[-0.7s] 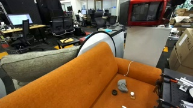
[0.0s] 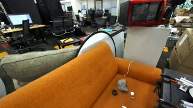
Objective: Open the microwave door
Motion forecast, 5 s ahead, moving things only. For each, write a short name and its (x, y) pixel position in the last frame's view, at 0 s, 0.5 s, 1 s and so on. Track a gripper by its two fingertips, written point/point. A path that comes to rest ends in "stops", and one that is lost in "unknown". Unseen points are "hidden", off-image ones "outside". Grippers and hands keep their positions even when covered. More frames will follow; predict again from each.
black robot gripper: (161, 19)/(164, 20) (160, 16)/(164, 19) (160, 14)/(163, 18) (160, 12)/(162, 17) (160, 12)/(163, 14) (160, 11)/(163, 12) (160, 10)/(163, 11) (161, 10)/(164, 10) (162, 9)/(164, 9) (162, 7)/(165, 8) (162, 7)/(165, 7)

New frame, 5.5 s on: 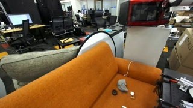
red microwave door: (147, 13) (147, 13) (147, 13) (147, 13) (147, 13) (147, 13) (148, 13) (149, 13) (149, 13) stops
black robot gripper: (161, 7)/(164, 8) (160, 8)/(163, 9) (161, 9)/(163, 10) (161, 9)/(163, 11) (161, 9)/(163, 11) (161, 12)/(164, 13) (160, 16)/(164, 16) (162, 18)/(165, 17) (165, 18)/(168, 18) (168, 19)/(170, 20) (172, 20)/(175, 22)

